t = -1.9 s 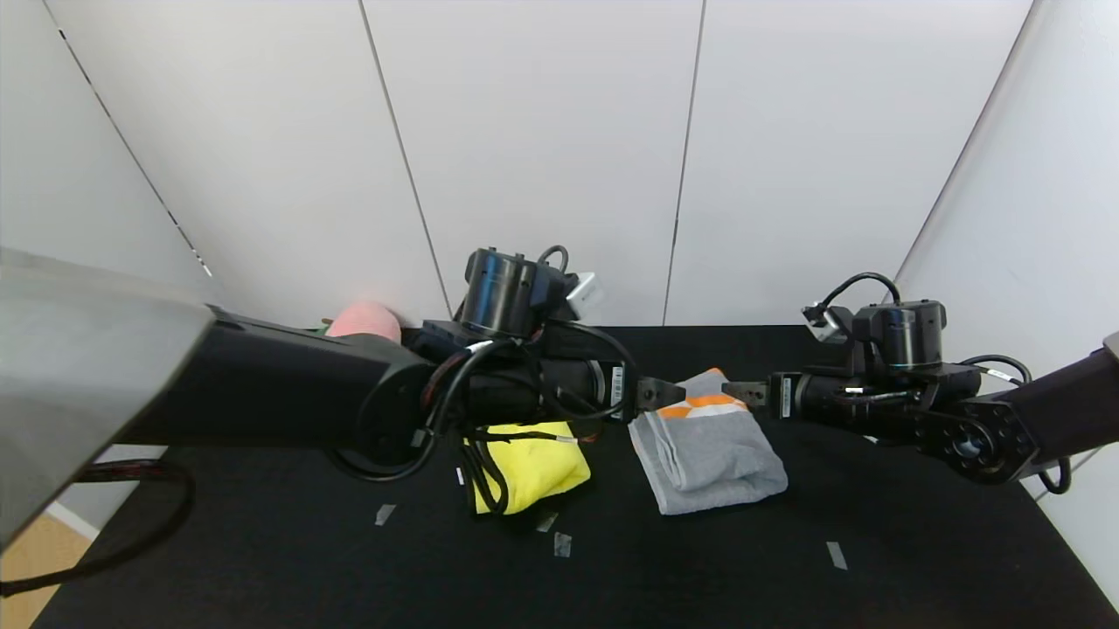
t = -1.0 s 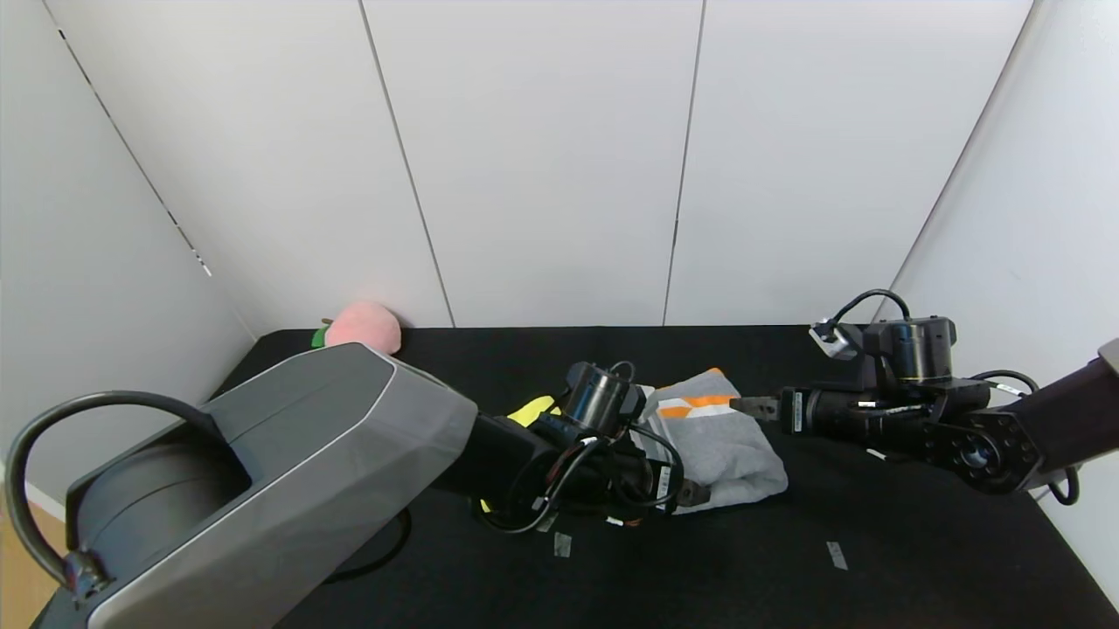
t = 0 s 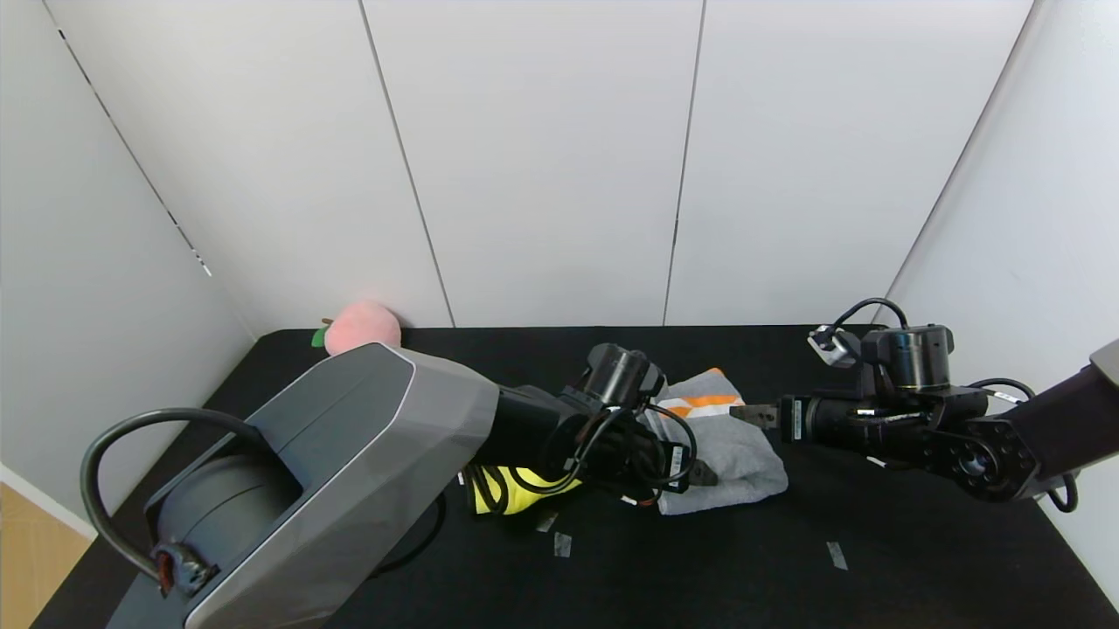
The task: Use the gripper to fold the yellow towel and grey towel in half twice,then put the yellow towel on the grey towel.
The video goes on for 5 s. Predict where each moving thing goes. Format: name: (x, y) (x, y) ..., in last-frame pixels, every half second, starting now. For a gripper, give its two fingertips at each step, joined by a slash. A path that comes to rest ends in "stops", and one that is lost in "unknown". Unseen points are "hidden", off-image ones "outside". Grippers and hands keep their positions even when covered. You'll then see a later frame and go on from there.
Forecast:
grey towel with orange stripe: (705, 444) (705, 444) (705, 444) (704, 444) (703, 444) (703, 444) (701, 444) (701, 446) (703, 447) (694, 430) (668, 402)
robot's left gripper: (644, 466)/(711, 477) (639, 461)/(705, 467) (637, 460)/(702, 465) (645, 464)/(691, 469) (664, 472)/(671, 473) (664, 466)/(671, 467) (663, 465)/(670, 466) (663, 466)/(670, 467) (659, 466)/(666, 467) (652, 445)/(659, 446) (621, 418)/(628, 419)
robot's right gripper: (735, 411)/(784, 414) (735, 413)/(785, 415) (735, 415)/(784, 417) (731, 421)/(780, 423) (729, 425)/(778, 426) (717, 437)/(766, 439) (714, 447)/(760, 451) (731, 452)/(743, 453) (735, 451)/(741, 451) (731, 423)/(737, 424) (701, 393)/(707, 394)

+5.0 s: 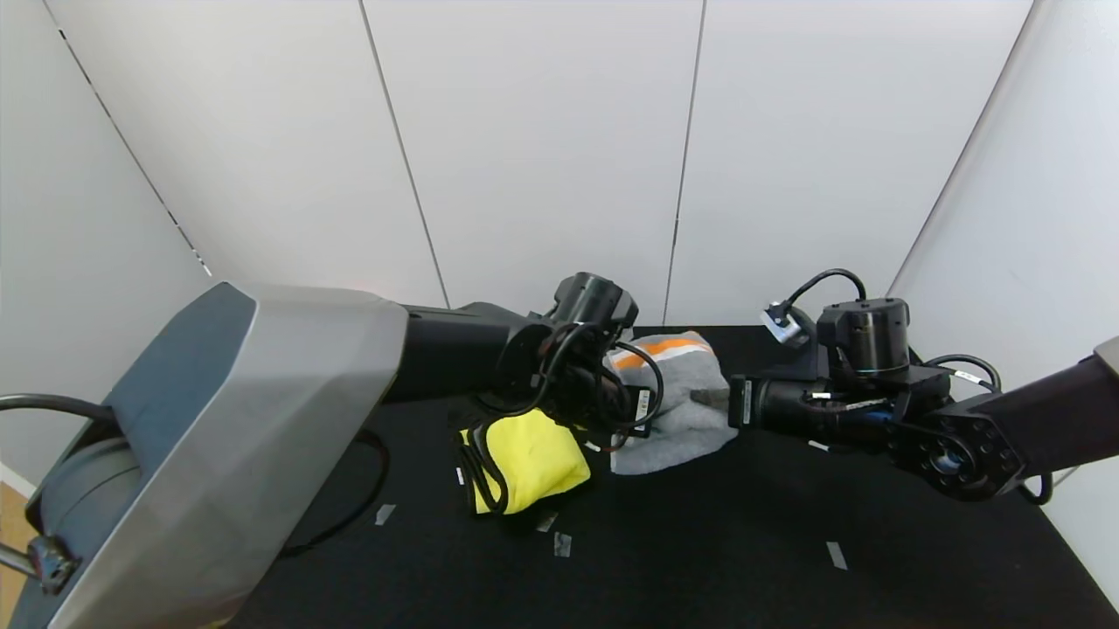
grey towel with orange stripe: (668, 402) (621, 401) (575, 399) (531, 399) (517, 403) (503, 406) (500, 415) (511, 430) (523, 445) stops
robot's left gripper: (621, 418)/(628, 419) (570, 382)/(578, 382) (510, 378)/(517, 378) (470, 396)/(477, 396) (460, 410)/(467, 410) (465, 414)/(472, 414) (478, 396)/(485, 396) (497, 388)/(504, 388) (503, 446)/(511, 446) (501, 453)/(509, 454) (491, 462)/(514, 464)
robot's right gripper: (701, 393)/(707, 394) (660, 381)/(666, 381) (614, 394)/(620, 394) (582, 437)/(587, 436) (574, 459)/(577, 459) (575, 461)/(579, 460) (576, 459)/(579, 459) (591, 447)/(594, 447) stops

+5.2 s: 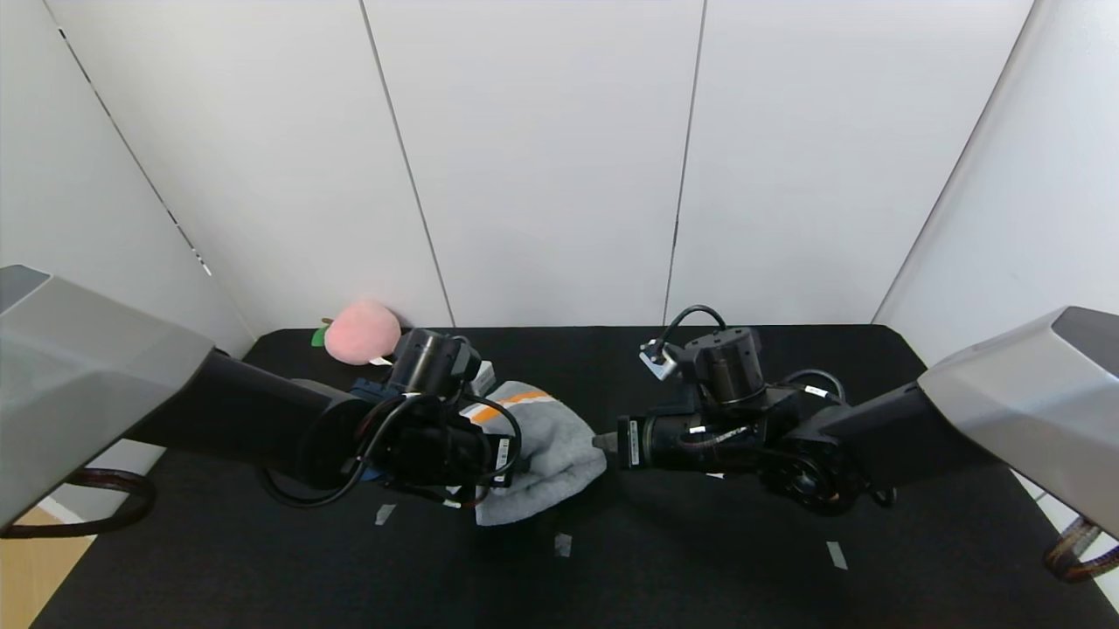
robot's left gripper: (483, 461)/(521, 464) (464, 451)/(524, 456) (436, 440)/(508, 450) (384, 443)/(474, 466) (305, 469)/(411, 514) (154, 530)/(267, 605) (45, 551)/(169, 620) outside outside outside outside
robot's right gripper: (598, 441)/(601, 441) (599, 442)/(602, 442) (608, 439)/(611, 439) (652, 453)/(656, 453) (739, 466)/(743, 466) (855, 492)/(859, 491) (928, 505)/(957, 492) (1005, 490)/(1061, 483) outside outside/(971, 485) outside

